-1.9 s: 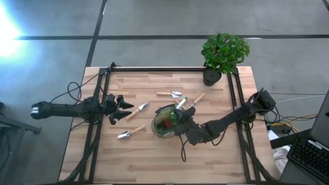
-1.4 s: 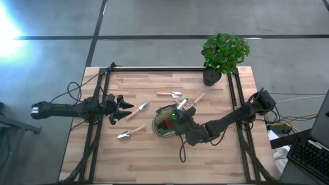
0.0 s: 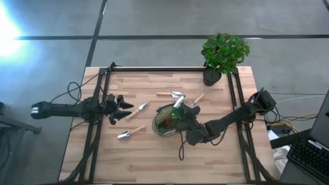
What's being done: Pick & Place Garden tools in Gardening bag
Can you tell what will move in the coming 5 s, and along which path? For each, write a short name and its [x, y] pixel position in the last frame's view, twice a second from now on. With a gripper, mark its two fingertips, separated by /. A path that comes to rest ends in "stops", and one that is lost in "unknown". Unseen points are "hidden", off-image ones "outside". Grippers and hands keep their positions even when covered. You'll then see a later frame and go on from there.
robot's right gripper: [179, 106]/[181, 103] [183, 105]/[185, 102] [200, 95]/[203, 92] [203, 100]/[204, 97] [199, 109]/[199, 107] [200, 100]/[201, 98] [200, 104]/[200, 102] [199, 104]/[198, 101] [197, 106]/[196, 101] [196, 105]/[194, 101] [198, 106]/[197, 103]

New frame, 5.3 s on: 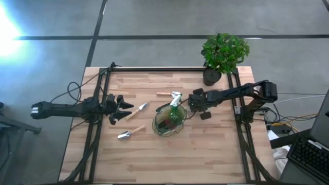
wooden-handled hand rake: [196, 102] [196, 102] [197, 102] [200, 101] [204, 100] [208, 99] [210, 97] [201, 97] [196, 106] [199, 113] [198, 120]
robot's right gripper: [199, 108]/[198, 105] [200, 111]/[199, 108] [202, 111]/[201, 110] [202, 110]/[202, 109] [201, 108]/[201, 107] [202, 102]/[202, 101] [203, 99]/[203, 98] [198, 100]/[198, 99] [194, 108]/[194, 106] [198, 115]/[197, 114] [200, 125]/[200, 123]

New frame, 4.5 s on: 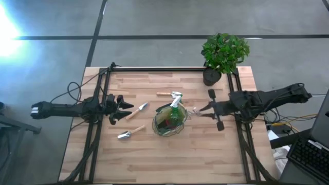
wooden-handled hand rake: [199, 113] [198, 120] [196, 127] [197, 130] [199, 125] [193, 127] [187, 130] [184, 129] [181, 127] [179, 127] [177, 127]
robot's right gripper: [198, 115]/[197, 114] [200, 125]/[200, 123] [192, 128]/[191, 126] [197, 135]/[196, 133] [195, 128]/[194, 126] [192, 129]/[191, 127] [180, 130]/[180, 129] [181, 125]/[181, 124] [179, 127]/[179, 125] [176, 125]/[177, 124] [175, 127]/[176, 126]

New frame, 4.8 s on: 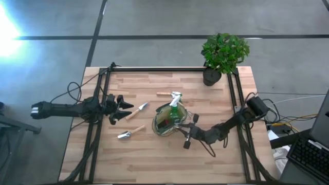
wooden-handled hand rake: [177, 127] [178, 127] [178, 128] [178, 129] [180, 128] [184, 126] stops
robot's right gripper: [175, 126]/[176, 125] [175, 130]/[176, 128] [175, 130]/[176, 128] [175, 130]/[176, 127] [179, 131]/[180, 125] [188, 130]/[189, 124] [200, 121]/[200, 116] [201, 107]/[204, 104] [201, 103]/[204, 100] [195, 99]/[196, 97] [194, 105]/[195, 103]

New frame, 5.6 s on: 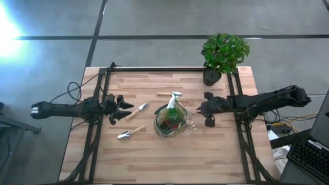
wooden-handled hand rake: [185, 108] [185, 108] [185, 108] [185, 108] [185, 108] [185, 108] [186, 108] [192, 107] [194, 106] [196, 105] [197, 104]
robot's right gripper: [196, 112]/[196, 110] [197, 116]/[197, 111] [195, 117]/[194, 112] [194, 119]/[193, 114] [193, 118]/[192, 114] [193, 118]/[192, 115] [193, 117]/[193, 115] [195, 116]/[195, 116] [197, 117]/[197, 116] [199, 115]/[199, 115] [199, 114]/[199, 114]

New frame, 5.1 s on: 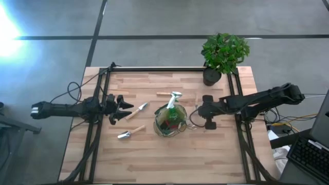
wooden-handled hand rake: [197, 104] [196, 107] [197, 114] [200, 125] [199, 119] [197, 113] [197, 115] [198, 118] [196, 118] [193, 119] [192, 117]
robot's right gripper: [199, 114]/[199, 114] [200, 117]/[200, 117] [205, 125]/[205, 125] [213, 134]/[213, 134] [213, 130]/[213, 130] [208, 117]/[208, 117] [207, 119]/[207, 119] [208, 122]/[208, 122] [206, 122]/[206, 122] [202, 121]/[202, 121] [200, 120]/[200, 120]

